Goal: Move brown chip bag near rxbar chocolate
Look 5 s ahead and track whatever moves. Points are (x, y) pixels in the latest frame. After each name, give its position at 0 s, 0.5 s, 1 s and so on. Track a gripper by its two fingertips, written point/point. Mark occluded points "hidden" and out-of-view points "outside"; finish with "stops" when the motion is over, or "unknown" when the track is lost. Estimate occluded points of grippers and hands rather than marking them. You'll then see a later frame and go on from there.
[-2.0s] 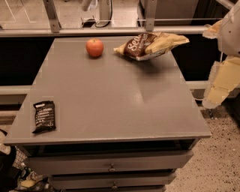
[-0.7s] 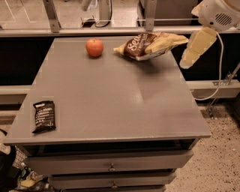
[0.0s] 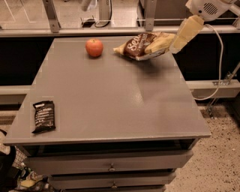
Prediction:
brown chip bag: (151, 46) (151, 46) (151, 46) (150, 46) (147, 46) (144, 48) (143, 49) (143, 48) (143, 48) (145, 48) (150, 49)
robot gripper: (173, 51)/(186, 5) (165, 51)/(179, 9) (156, 51)/(173, 12) (145, 54)/(162, 19) (138, 60)/(153, 26) (133, 66)/(148, 33) (132, 68)/(147, 36) (135, 62)/(145, 45) (137, 60)/(143, 48) (139, 58)/(145, 47) (147, 54)/(151, 44)

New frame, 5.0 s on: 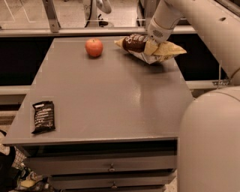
brown chip bag: (150, 49) (158, 46) (162, 39) (149, 38) (138, 47) (128, 62) (116, 74) (104, 80) (100, 80) (103, 85) (112, 103)
robot gripper: (147, 54)/(151, 44) (159, 47)/(161, 36) (165, 40)/(165, 28) (157, 38)/(157, 25) (151, 48)/(149, 32) (144, 63)/(139, 44) (136, 75)/(128, 54) (126, 79)/(115, 59) (123, 80)/(112, 59) (125, 84)/(110, 55) (133, 97)/(107, 44)

